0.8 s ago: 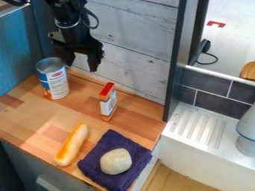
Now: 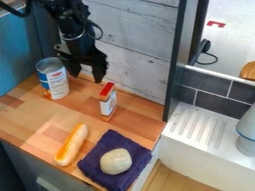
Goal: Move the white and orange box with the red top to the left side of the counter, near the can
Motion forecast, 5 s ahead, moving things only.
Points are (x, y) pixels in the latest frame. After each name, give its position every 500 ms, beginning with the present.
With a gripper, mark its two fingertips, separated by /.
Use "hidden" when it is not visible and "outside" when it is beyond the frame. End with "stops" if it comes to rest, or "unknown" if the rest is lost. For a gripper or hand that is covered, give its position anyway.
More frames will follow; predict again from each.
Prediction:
white and orange box with red top: (108, 102) (108, 102) (109, 102) (110, 102) (110, 103) (97, 95) (54, 100) (33, 104) (29, 106) stops
black robot gripper: (75, 77)/(98, 83) (91, 84)/(112, 91) (102, 90)/(121, 97) (105, 93)/(120, 99) (106, 96)/(116, 100) (89, 87)/(101, 90) (42, 91)/(55, 93) (19, 96)/(33, 98) (16, 98)/(30, 99) (16, 98)/(29, 99) (16, 101)/(34, 100)

